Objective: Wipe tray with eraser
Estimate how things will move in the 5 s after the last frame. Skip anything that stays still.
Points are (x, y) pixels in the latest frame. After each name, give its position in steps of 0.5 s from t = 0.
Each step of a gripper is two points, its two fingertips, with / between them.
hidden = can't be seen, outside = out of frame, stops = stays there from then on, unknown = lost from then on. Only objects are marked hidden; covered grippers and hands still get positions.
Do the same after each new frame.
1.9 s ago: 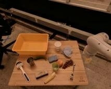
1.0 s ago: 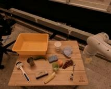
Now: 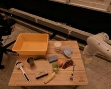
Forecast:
robot's right gripper: (85, 62)/(82, 52) (85, 62)/(82, 52) (80, 65)/(77, 54) (68, 72)/(63, 61) (56, 81)/(50, 71) (46, 83)/(40, 72) (43, 81)/(37, 71) (40, 80)/(35, 70) (41, 75)/(35, 67) (44, 73)/(39, 65) (46, 74)/(42, 65)

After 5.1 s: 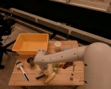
eraser with black felt: (41, 75) (41, 75) (41, 78) (38, 77) (35, 77) (32, 75) (29, 74) (30, 69) (31, 58) (31, 51) (30, 47)
robot's right gripper: (46, 74)/(42, 66) (46, 77)/(42, 69) (44, 76)/(42, 71) (42, 75)/(41, 73) (38, 74)/(36, 71) (32, 70)/(30, 68) (32, 70)/(30, 68) (32, 65)/(30, 63) (33, 56)/(31, 54) (33, 49)/(31, 47) (32, 46)/(31, 44)

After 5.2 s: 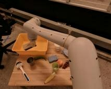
eraser with black felt: (29, 46) (30, 45) (30, 44) (30, 45) (30, 46) (31, 48) (31, 48) (32, 48) (35, 47) (38, 46) (38, 47)
robot's right gripper: (32, 45)/(31, 42) (31, 43)/(30, 41) (31, 43)/(31, 41) (31, 44)/(31, 42) (32, 47)/(32, 44) (32, 48)/(32, 46) (32, 48)/(32, 46) (32, 48)/(32, 46) (35, 47)/(35, 45) (39, 46)/(39, 44) (40, 47)/(40, 46)

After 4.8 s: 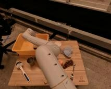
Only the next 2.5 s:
eraser with black felt: (39, 46) (36, 48) (32, 49) (28, 48) (29, 47) (32, 46)
robot's right gripper: (40, 46)/(40, 44) (37, 49)/(37, 47) (34, 50)/(33, 48) (30, 47)/(30, 45) (31, 46)/(30, 44) (34, 45)/(34, 44)

